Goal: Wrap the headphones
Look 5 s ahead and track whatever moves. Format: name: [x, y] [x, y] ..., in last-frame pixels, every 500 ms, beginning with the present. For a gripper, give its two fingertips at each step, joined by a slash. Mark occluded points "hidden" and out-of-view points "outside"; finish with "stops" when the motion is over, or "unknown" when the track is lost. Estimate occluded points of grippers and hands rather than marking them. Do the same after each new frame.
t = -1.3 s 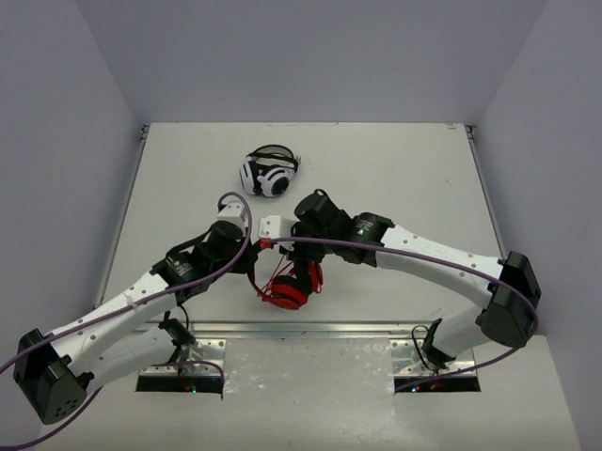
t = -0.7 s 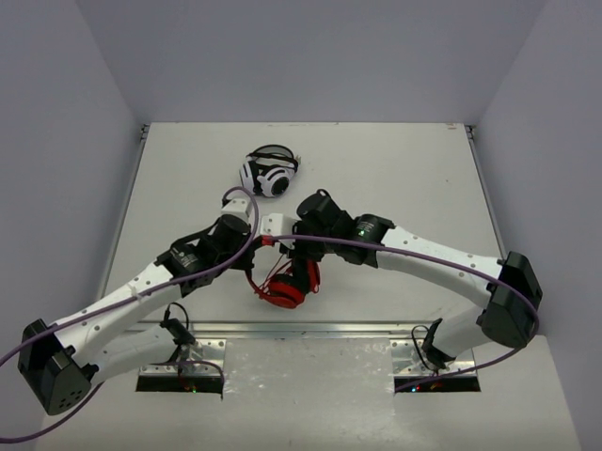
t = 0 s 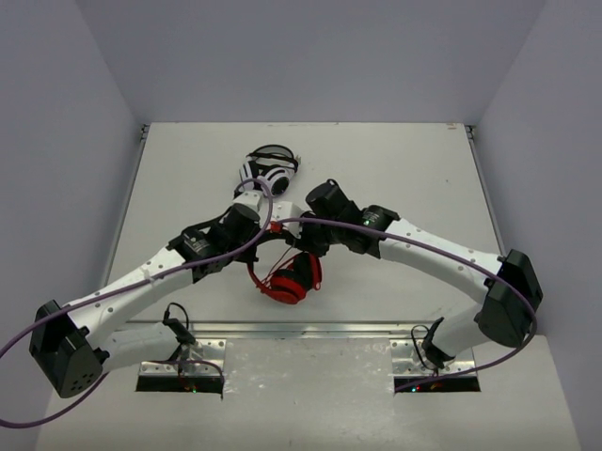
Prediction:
red headphones: [286, 269] [284, 268] [285, 267] [286, 263] [292, 257] [315, 254] [343, 244] [355, 224] [346, 200] [343, 187] [343, 185]
robot's left gripper: [252, 247]/[252, 247] [252, 245]/[252, 245] [253, 244]/[253, 244] [252, 240]/[252, 240] [256, 239]/[256, 239] [292, 233]/[292, 233] [324, 225]/[324, 225] [346, 196]/[346, 196] [328, 170]/[328, 170] [333, 161]/[336, 166] [327, 137]/[342, 155]
robot's right gripper: [299, 248]/[300, 239] [300, 250]/[301, 241] [303, 251]/[304, 242] [312, 247]/[314, 237] [322, 219]/[339, 198] [347, 240]/[374, 217] [367, 259]/[394, 237] [370, 276]/[395, 253] [362, 289]/[386, 268] [356, 294]/[377, 275] [354, 295]/[375, 276]

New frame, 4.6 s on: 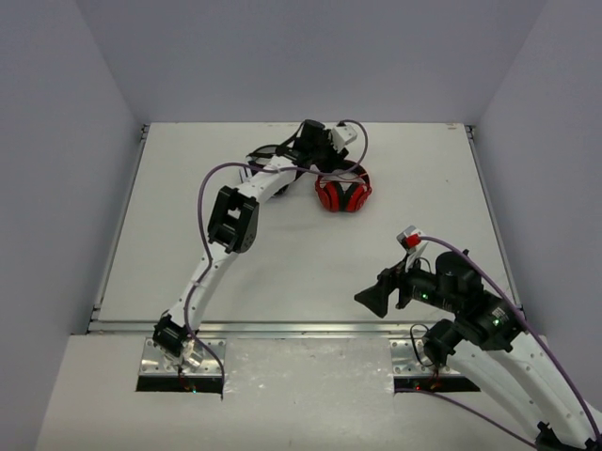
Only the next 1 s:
robot's left gripper: [332, 158]/[338, 166] [325, 132]/[342, 150] [241, 108]/[279, 106]
robot's right gripper: [355, 295]/[376, 276] [354, 294]/[375, 275] [395, 249]/[432, 241]

